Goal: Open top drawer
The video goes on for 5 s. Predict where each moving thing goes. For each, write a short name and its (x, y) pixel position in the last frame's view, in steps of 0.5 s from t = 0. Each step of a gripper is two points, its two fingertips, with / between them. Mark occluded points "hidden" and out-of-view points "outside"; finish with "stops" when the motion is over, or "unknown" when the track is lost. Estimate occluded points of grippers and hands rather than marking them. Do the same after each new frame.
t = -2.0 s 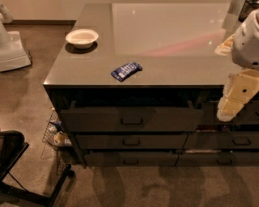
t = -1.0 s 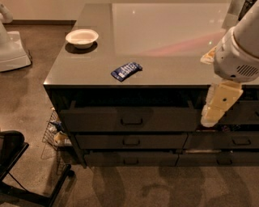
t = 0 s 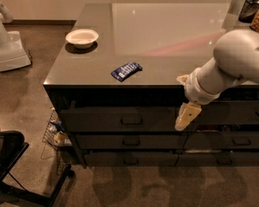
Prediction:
gray drawer with metal handle: (131, 104) (131, 104) (131, 104) (131, 104) (131, 104) (131, 104) (131, 104) (131, 109) (132, 115) stops
robot gripper: (178, 79)/(178, 128) (177, 82)/(179, 132) (177, 85)/(179, 135) (173, 89)/(176, 138) (163, 96)/(167, 140) (161, 102)/(165, 143) (160, 111)/(162, 140) (166, 127)/(166, 137) (169, 133)/(170, 140) (169, 133)/(170, 141) (170, 135)/(171, 143)

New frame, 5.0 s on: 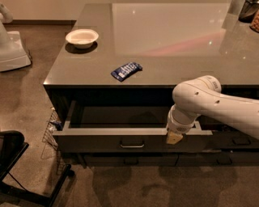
gray drawer with metal handle: (132, 117) (132, 120) (132, 123) (132, 125) (132, 125) (132, 127) stops
robot gripper: (170, 135)/(171, 143) (172, 142)/(173, 149) (174, 145)/(175, 153) (175, 148)/(176, 156) (175, 148)/(176, 156) (177, 151)/(178, 159) (177, 151)/(178, 159) (177, 148)/(179, 160) (178, 139)/(180, 165) (179, 123)/(184, 173) (187, 117)/(191, 154)

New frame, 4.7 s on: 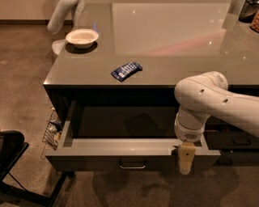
gray drawer with metal handle: (132, 128) (132, 128) (132, 128) (132, 128) (132, 128) (132, 128) (132, 128) (132, 131) (132, 139) stops
robot gripper: (180, 119)/(185, 173) (191, 115)/(194, 144) (200, 115)/(202, 119) (194, 112)/(196, 116) (188, 115)/(190, 119) (182, 121)/(184, 124) (182, 133)/(185, 136) (186, 147)/(189, 151) (191, 159)/(193, 163) stops

